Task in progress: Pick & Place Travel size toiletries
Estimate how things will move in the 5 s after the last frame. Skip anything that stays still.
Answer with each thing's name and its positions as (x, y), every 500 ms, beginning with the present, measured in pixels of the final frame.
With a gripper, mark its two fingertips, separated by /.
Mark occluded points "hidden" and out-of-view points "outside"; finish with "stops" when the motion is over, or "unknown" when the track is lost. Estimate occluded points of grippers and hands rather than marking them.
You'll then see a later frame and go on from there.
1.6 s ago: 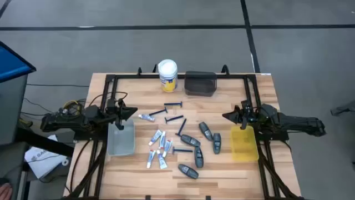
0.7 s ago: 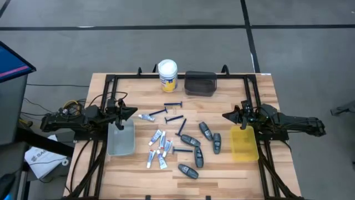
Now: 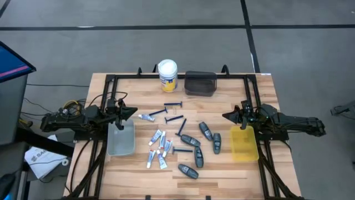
robot's right gripper: (223, 115)/(223, 115) (223, 114)/(223, 114) (229, 108)/(229, 107) (218, 120)/(221, 113) (207, 128)/(211, 122) (202, 129)/(204, 122) (204, 126)/(207, 120) (208, 129)/(214, 118) (201, 128)/(207, 119) (201, 132)/(207, 123) (203, 130)/(207, 125)

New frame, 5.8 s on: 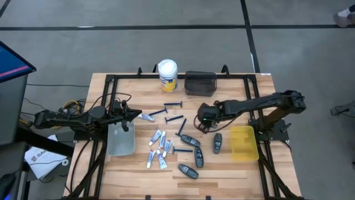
dark gray roll-on bottle: (210, 122) hidden hidden hidden hidden hidden hidden hidden (242, 141) stops
robot's right gripper: (202, 121)/(206, 115) (227, 122)/(233, 117) (240, 135)/(247, 131) (238, 141)/(245, 137) (238, 141)/(246, 137) (224, 135)/(233, 130) (217, 137)/(225, 132) (213, 140)/(222, 135) (211, 143)/(219, 138) (212, 147)/(218, 141) (211, 147)/(215, 142)

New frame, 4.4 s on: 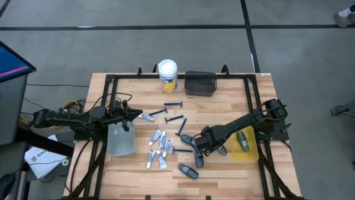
dark gray roll-on bottle: (242, 141) (242, 141) (242, 141) hidden hidden hidden hidden hidden (246, 149) stops
dark gray roll-on bottle: (220, 147) (219, 148) (226, 137) hidden hidden hidden hidden hidden (238, 139) stops
robot's right gripper: (212, 146)/(218, 141) (211, 147)/(216, 142) (214, 138)/(219, 134) (235, 134)/(242, 131) (243, 140)/(250, 138) (244, 142)/(252, 140) (243, 142)/(252, 139) (213, 140)/(219, 131) (191, 142)/(193, 132) (185, 142)/(187, 133) (185, 144)/(187, 136)

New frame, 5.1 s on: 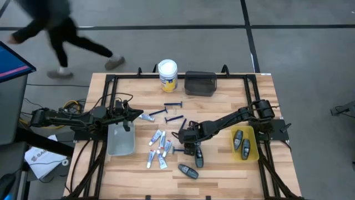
dark gray roll-on bottle: (191, 141) hidden hidden hidden hidden hidden hidden (240, 151) stops
robot's right gripper: (185, 143)/(187, 137) (194, 135)/(196, 128) (227, 133)/(234, 129) (240, 142)/(247, 140) (237, 145)/(245, 143) (236, 144)/(246, 142) (226, 145)/(236, 141) (198, 146)/(207, 140) (195, 153)/(203, 148) (193, 159)/(201, 153) (194, 160)/(202, 155)

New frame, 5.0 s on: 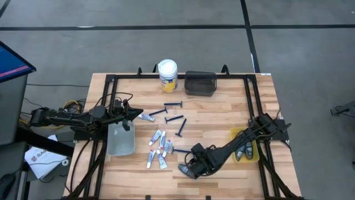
robot's right gripper: (194, 160)/(202, 155) (198, 160)/(203, 155) (217, 142)/(223, 138) (237, 138)/(244, 136) (236, 142)/(245, 141) (235, 138)/(244, 136) (212, 146)/(219, 141) (186, 173)/(188, 162) (186, 176)/(190, 161) (188, 179)/(191, 165) (189, 176)/(190, 169)

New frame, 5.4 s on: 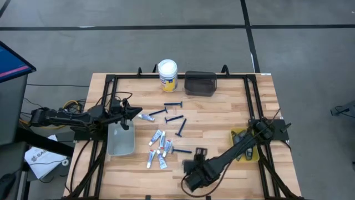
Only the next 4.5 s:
robot's right gripper: (194, 168)/(195, 161) (223, 151)/(227, 144) (245, 152)/(249, 145) (247, 158)/(249, 151) (248, 157)/(250, 149) (251, 154)/(254, 146) (241, 159)/(244, 150) (203, 141)/(209, 133) (177, 155)/(177, 145) (173, 152)/(173, 144)

